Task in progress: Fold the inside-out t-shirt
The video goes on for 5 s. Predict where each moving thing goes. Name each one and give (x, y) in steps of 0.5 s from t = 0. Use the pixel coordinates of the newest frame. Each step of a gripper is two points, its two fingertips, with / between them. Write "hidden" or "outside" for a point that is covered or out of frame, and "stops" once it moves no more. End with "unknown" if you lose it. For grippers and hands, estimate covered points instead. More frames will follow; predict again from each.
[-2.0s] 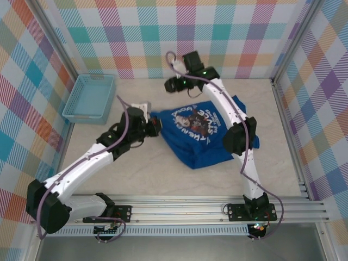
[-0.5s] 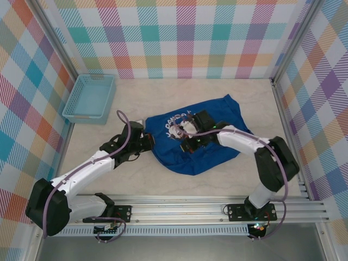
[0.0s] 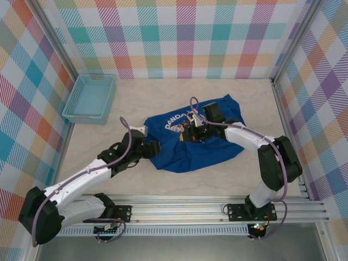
robot's left gripper: (147, 146)/(157, 145) (172, 154)/(180, 156) (177, 146)/(181, 146) (175, 144)/(175, 144) (175, 148)/(176, 148) (172, 149)/(173, 149) (155, 147)/(161, 148) (170, 152)/(175, 155) (175, 153)/(181, 157) (180, 151)/(181, 152) (183, 143)/(183, 143)
robot's right gripper: (180, 139)/(180, 139) (181, 136)/(181, 136) (182, 133)/(182, 133) (189, 133)/(189, 133) (186, 148)/(193, 144) (186, 150)/(186, 150) (183, 148)/(183, 148) (183, 148)/(183, 148) (183, 147)/(183, 147) (184, 147)/(184, 146) (191, 135)/(196, 133)

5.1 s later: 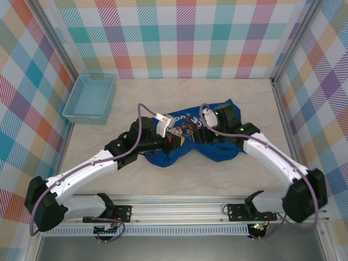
robot's left gripper: (183, 139)/(183, 139) (183, 142)/(183, 142) (165, 138)/(174, 140) (174, 148)/(179, 150) (182, 145)/(182, 145) (176, 144)/(176, 144) (172, 141)/(172, 141) (172, 140)/(172, 140) (169, 140)/(169, 140) (158, 141)/(163, 141) (180, 151)/(184, 153)
robot's right gripper: (193, 137)/(199, 134) (183, 148)/(189, 141) (193, 145)/(193, 145) (194, 143)/(194, 143) (195, 143)/(195, 143) (197, 140)/(197, 140) (201, 145)/(207, 144) (193, 153)/(198, 149) (194, 139)/(194, 139) (196, 138)/(196, 138) (194, 136)/(194, 136)

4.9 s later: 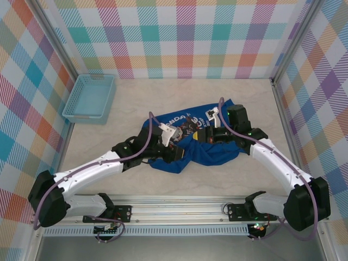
robot's left gripper: (180, 150)/(183, 152) (178, 148)/(185, 151) (184, 148)/(184, 148) (181, 148)/(181, 148) (173, 144)/(173, 144) (173, 146)/(173, 146) (162, 140)/(164, 140) (178, 149)/(187, 153) (189, 141)/(196, 144) (178, 136)/(178, 136) (175, 137)/(175, 137)
robot's right gripper: (194, 136)/(194, 136) (193, 136)/(193, 136) (193, 136)/(193, 136) (199, 136)/(199, 136) (205, 133)/(205, 133) (211, 135)/(211, 135) (212, 135)/(212, 135) (207, 133)/(207, 133) (206, 134)/(206, 134) (208, 133)/(208, 133) (213, 134)/(213, 134)

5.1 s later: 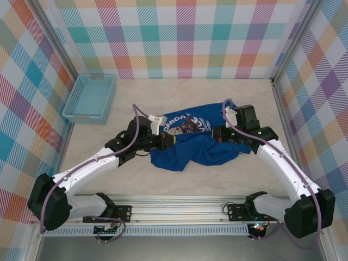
blue printed t-shirt: (196, 136) (196, 136) (197, 136) (196, 137) (192, 131) (189, 125) (185, 121) (179, 123) (174, 125) (171, 127) (180, 135)
robot's left gripper: (174, 139)/(174, 139) (173, 151)/(173, 151) (186, 166)/(187, 166) (155, 129)/(167, 129) (143, 124)/(152, 121) (151, 125)/(152, 125) (148, 81)/(149, 80) (159, 155)/(167, 156) (168, 142)/(177, 143) (177, 140)/(178, 140) (170, 132)/(171, 132)
robot's right gripper: (214, 133)/(214, 133) (213, 134)/(213, 134) (217, 146)/(217, 146) (203, 127)/(213, 128) (183, 112)/(195, 113) (181, 115)/(182, 115) (188, 74)/(188, 74) (208, 143)/(217, 143) (188, 133)/(196, 132) (195, 133)/(196, 133) (202, 137)/(204, 136)

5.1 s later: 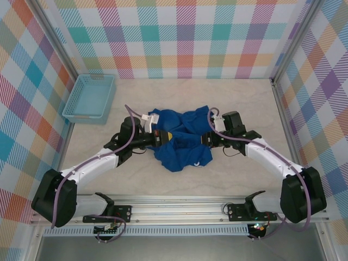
blue printed t-shirt: (182, 137) (182, 139) (180, 141) (177, 144) (178, 143) (179, 142) (180, 146) stops
robot's left gripper: (171, 135)/(171, 135) (171, 139)/(171, 139) (143, 134)/(151, 133) (167, 148)/(175, 150) (174, 142)/(177, 143) (176, 142)/(176, 142) (177, 141)/(177, 141) (176, 140)/(176, 140) (176, 140)/(176, 140) (162, 134)/(162, 134) (145, 138)/(155, 138)
robot's right gripper: (202, 139)/(206, 139) (184, 147)/(193, 140) (181, 140)/(181, 140) (177, 139)/(177, 139) (179, 141)/(179, 141) (195, 138)/(199, 136) (192, 150)/(197, 146) (179, 156)/(182, 154) (179, 148)/(179, 147) (182, 141)/(182, 141) (177, 134)/(177, 134)

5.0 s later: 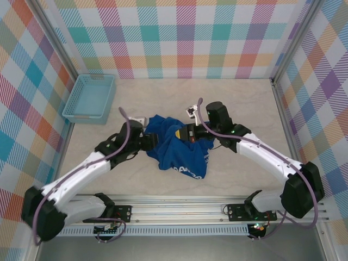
robot's left gripper: (145, 138)/(155, 138) (171, 144)/(173, 144) (166, 138)/(166, 138) (159, 140)/(168, 143) (174, 135)/(180, 137) (181, 139)/(181, 139) (181, 140)/(181, 140) (159, 141)/(166, 142) (162, 141)/(169, 145) (176, 144)/(178, 145) (175, 147)/(175, 148)
robot's right gripper: (177, 134)/(177, 134) (176, 134)/(176, 134) (181, 133)/(181, 133) (178, 127)/(178, 127) (177, 127)/(177, 127) (188, 131)/(194, 129) (187, 141)/(193, 138) (188, 141)/(188, 141) (187, 142)/(187, 142) (190, 139)/(190, 139) (193, 137)/(193, 137)

